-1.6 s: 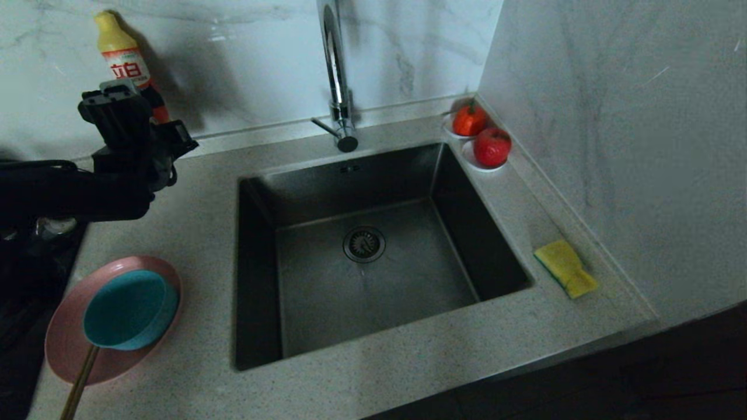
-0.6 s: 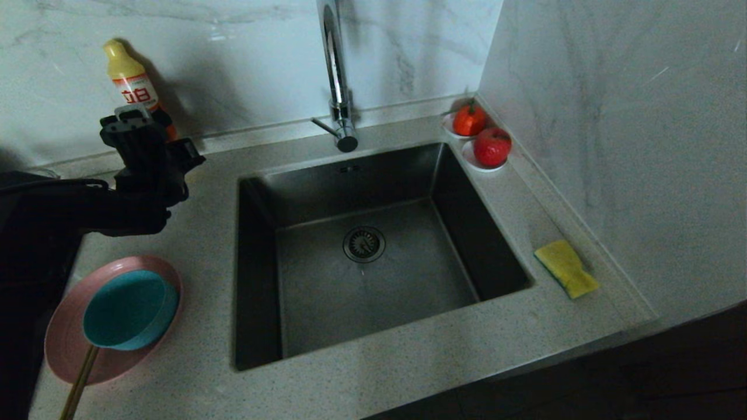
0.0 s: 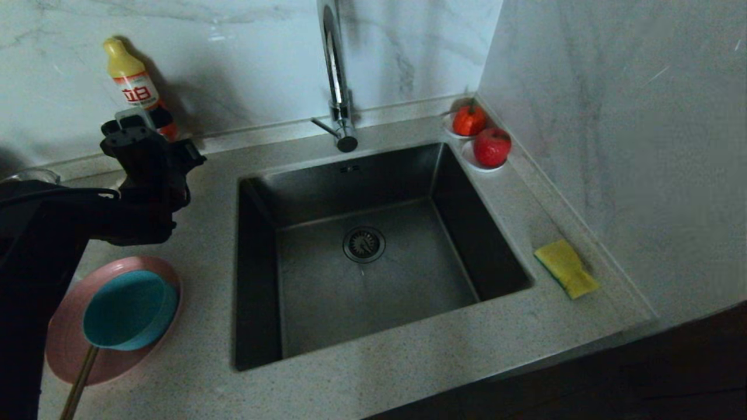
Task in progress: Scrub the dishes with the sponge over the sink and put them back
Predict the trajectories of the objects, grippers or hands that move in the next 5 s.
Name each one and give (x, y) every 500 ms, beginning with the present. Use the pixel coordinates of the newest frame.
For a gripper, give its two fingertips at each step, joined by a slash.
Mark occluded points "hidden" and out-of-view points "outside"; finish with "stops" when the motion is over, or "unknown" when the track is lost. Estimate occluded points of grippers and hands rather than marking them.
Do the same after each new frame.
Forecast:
yellow dish soap bottle: (141, 98) (131, 104) (126, 108) (127, 109) (129, 110) (129, 116) (128, 126) (128, 133) stops
robot's left gripper: (158, 142)/(183, 136) (148, 149)/(173, 143) (139, 149)/(165, 144) (149, 155)/(173, 150) (148, 153)/(172, 148) (146, 152)/(171, 147) (148, 156)/(173, 151) (138, 158)/(179, 150) (109, 125)/(161, 115) (48, 60)/(116, 48) outside

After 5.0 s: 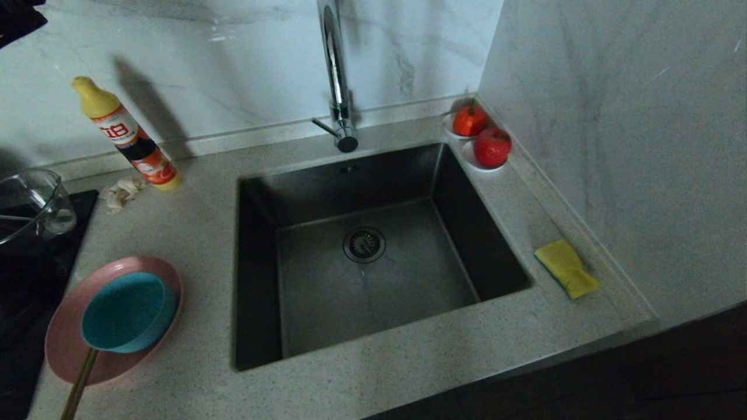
robot's left gripper: outside outside (68, 132)/(70, 132) (214, 157)/(214, 157) (287, 150)/(288, 150) (297, 115)/(297, 114) (290, 101)/(290, 101) (301, 102)/(302, 102) (306, 115)/(306, 114) stops

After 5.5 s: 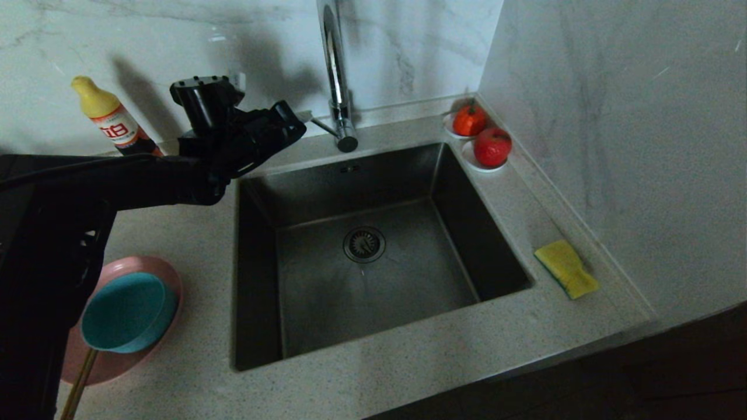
robot's left gripper: (309, 115)/(309, 114) (319, 122)/(320, 122) (319, 122)/(319, 122) (324, 130)/(324, 130) (323, 127)/(323, 127) (285, 83)/(286, 83) (201, 47)/(201, 47) (55, 105)/(56, 105) outside outside outside

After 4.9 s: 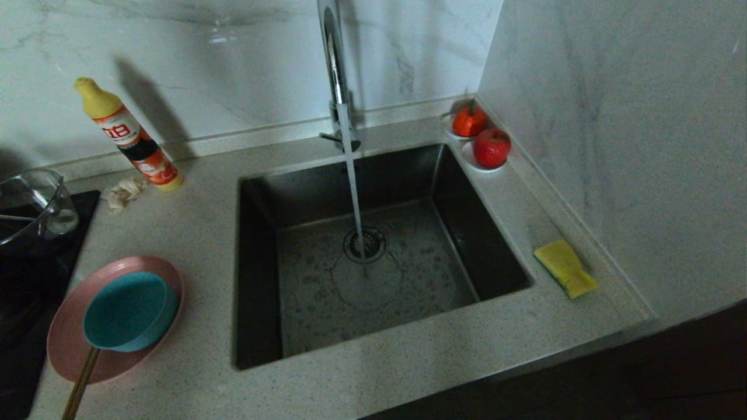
pair of wooden chopsticks: (83, 376) (83, 376) (83, 376) (83, 376) (83, 376) (85, 374) (84, 370) (83, 365) (85, 359) (80, 340) (59, 281)
pink plate: (114, 320) (114, 320) (114, 320) (114, 320) (114, 320) (114, 313) (115, 307) (115, 302) stops
teal bowl: (130, 313) (130, 313) (130, 313) (130, 313) (130, 313) (130, 305) (130, 299) (130, 293) stops
robot's left gripper: outside outside (33, 397)/(72, 382) (34, 413)/(97, 383) outside/(110, 387) (59, 404)/(126, 368) (68, 385)/(133, 348) (75, 380)/(126, 351) (98, 369)/(102, 366) (95, 366)/(100, 363) (65, 344)/(71, 341)

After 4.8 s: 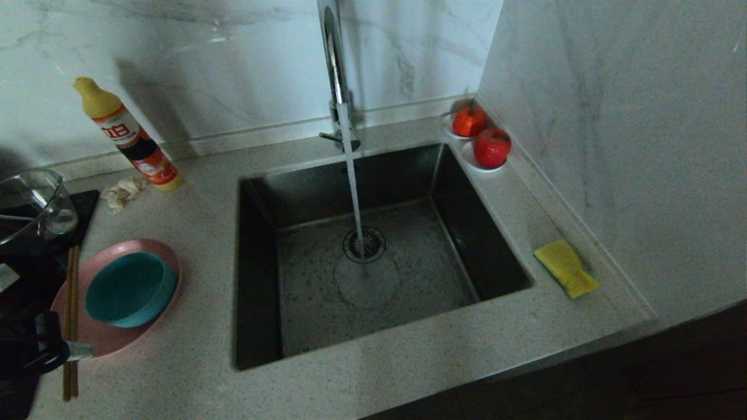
pair of wooden chopsticks: (71, 323) (41, 219) (12, 114) (171, 104) (294, 160) (324, 191) (338, 197) (338, 198) (344, 200) (350, 194) (343, 200)
robot's left gripper: (81, 354)/(86, 352) (44, 307)/(50, 304) (47, 172)/(51, 170) (197, 149)/(199, 148) (293, 201)/(296, 201) (326, 227)/(329, 227) (337, 235)/(340, 235) (340, 227)/(343, 227) (347, 230)/(350, 230) stops

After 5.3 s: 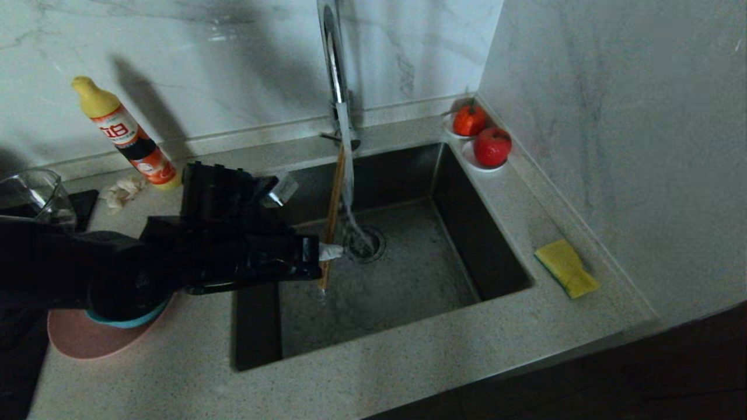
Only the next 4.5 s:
pair of wooden chopsticks: (334, 213) (248, 248) (189, 323) (190, 314) (144, 243) (76, 184) (11, 176) hidden hidden hidden
robot's left gripper: (333, 249)/(337, 250) (241, 279)/(246, 279) (181, 355)/(187, 355) (182, 379)/(187, 379) (169, 265)/(175, 263) (84, 202)/(92, 199) (22, 187)/(30, 185) outside outside outside

